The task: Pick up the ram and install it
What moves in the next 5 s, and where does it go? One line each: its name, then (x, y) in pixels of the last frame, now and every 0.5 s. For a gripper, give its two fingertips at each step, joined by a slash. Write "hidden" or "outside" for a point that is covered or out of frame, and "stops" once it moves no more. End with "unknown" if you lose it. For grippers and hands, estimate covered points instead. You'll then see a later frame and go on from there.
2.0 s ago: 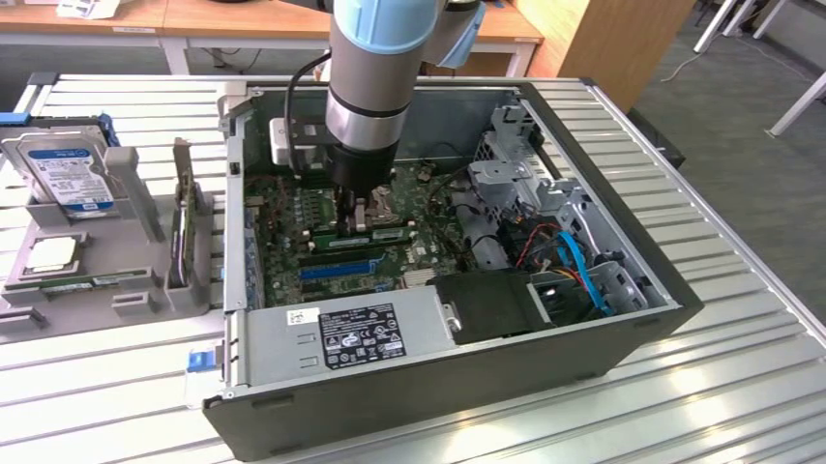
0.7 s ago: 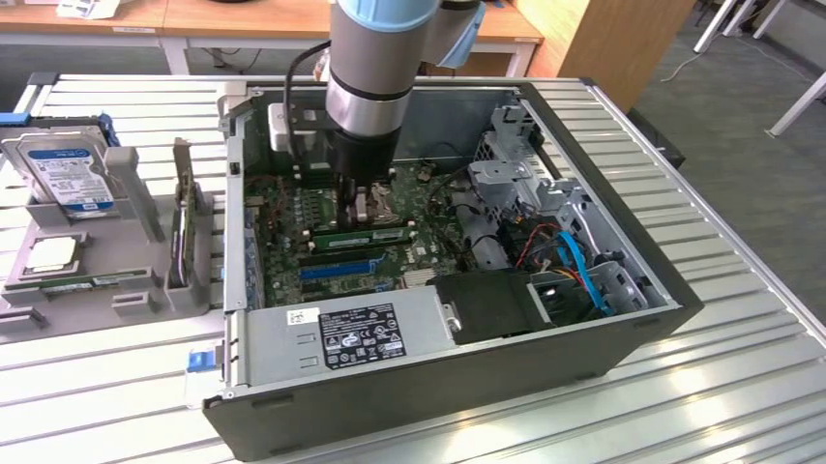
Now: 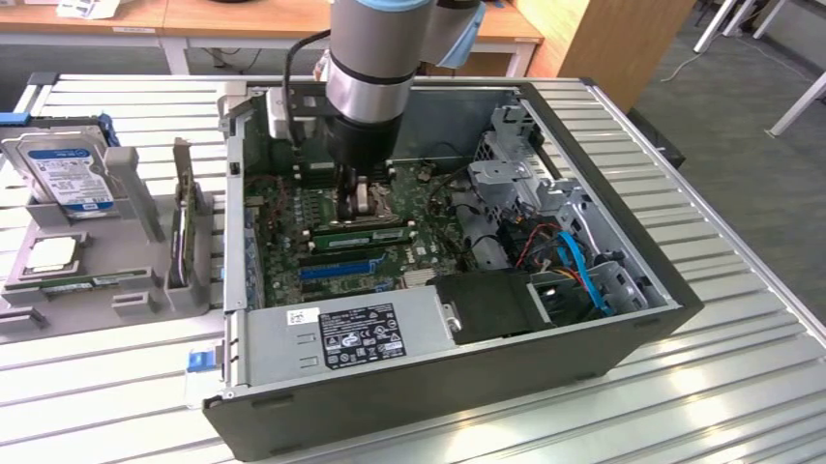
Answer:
black robot gripper: (343, 220)/(352, 218) (343, 215)/(352, 212) (343, 209)/(352, 206) (343, 202)/(352, 200) (343, 197)/(352, 194) (343, 191)/(352, 188) (343, 185)/(352, 183) (343, 180)/(352, 177) (343, 174)/(352, 171) (344, 168)/(353, 166) (345, 165)/(354, 162)

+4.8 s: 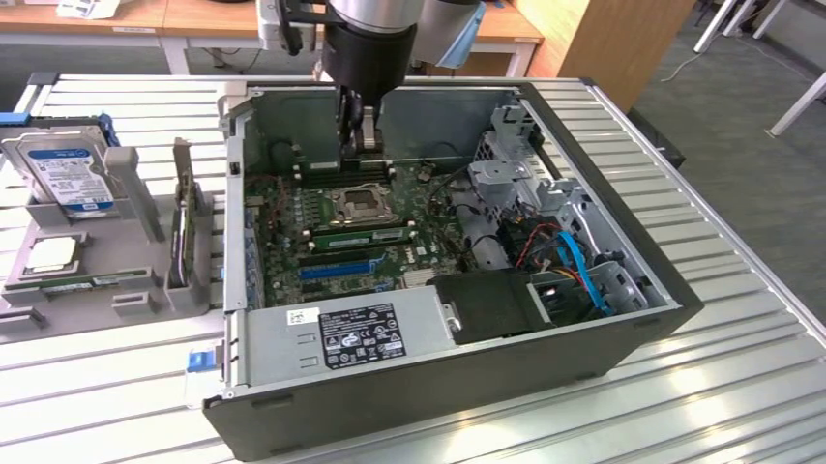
black robot gripper: (345, 165)/(354, 162) (345, 165)/(354, 162) (346, 165)/(355, 162) (350, 165)/(359, 162) (356, 164)/(365, 162) (361, 164)/(370, 161) (365, 163)/(374, 161) (369, 163)/(378, 160) stops

